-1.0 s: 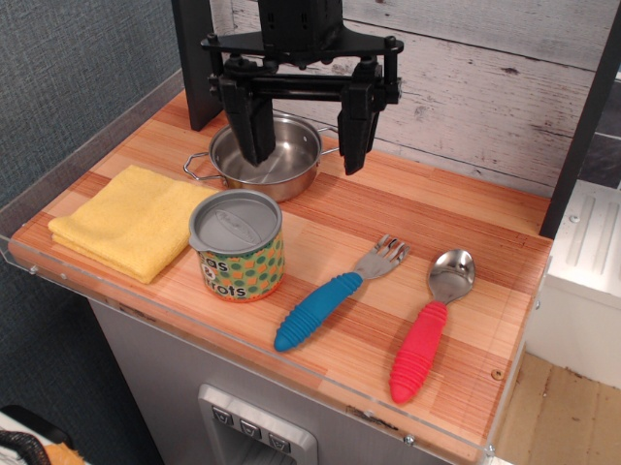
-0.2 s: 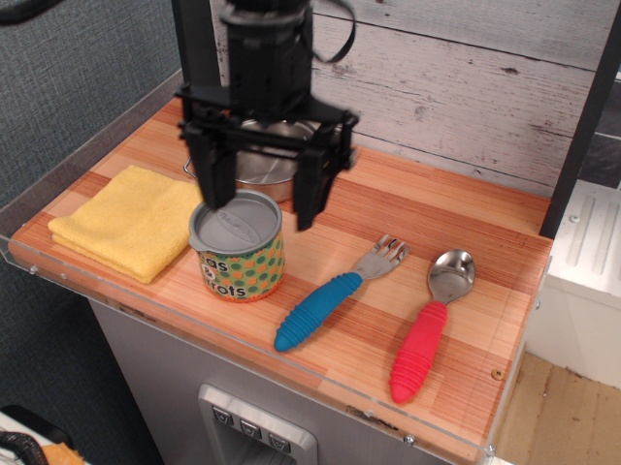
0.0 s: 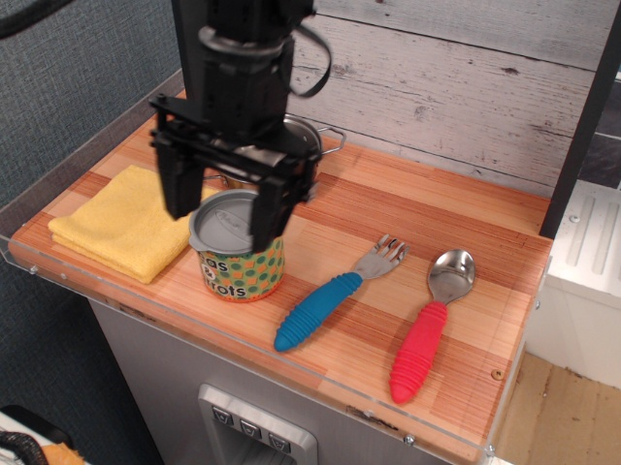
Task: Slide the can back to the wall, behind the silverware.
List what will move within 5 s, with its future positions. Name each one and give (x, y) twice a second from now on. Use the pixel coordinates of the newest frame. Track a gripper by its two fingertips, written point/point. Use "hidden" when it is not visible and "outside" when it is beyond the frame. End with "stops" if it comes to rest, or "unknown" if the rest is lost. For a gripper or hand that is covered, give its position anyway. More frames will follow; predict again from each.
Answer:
peas and carrots can: (239, 246) (239, 246) (239, 246) (258, 234) (285, 216) (305, 208) (326, 201) (354, 190) (386, 179) (407, 178) (411, 177)
black robot gripper: (182, 215)/(262, 250) (152, 232)/(208, 277) (156, 235)/(197, 283) (192, 232)/(231, 276) (223, 215)/(262, 256) (243, 207)/(283, 248) (266, 200)/(306, 238) (295, 185)/(334, 223) (327, 172)/(367, 209) (350, 170)/(389, 205) (330, 142)/(374, 176)

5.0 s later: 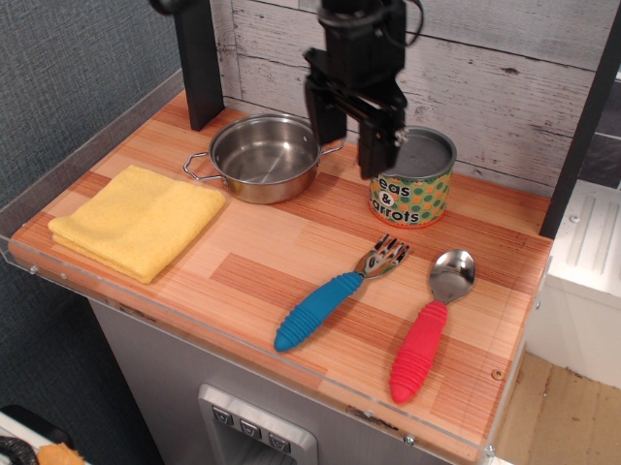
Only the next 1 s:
black robot gripper: (330, 142)/(374, 176) (253, 134)/(307, 162) (157, 140)/(221, 160)

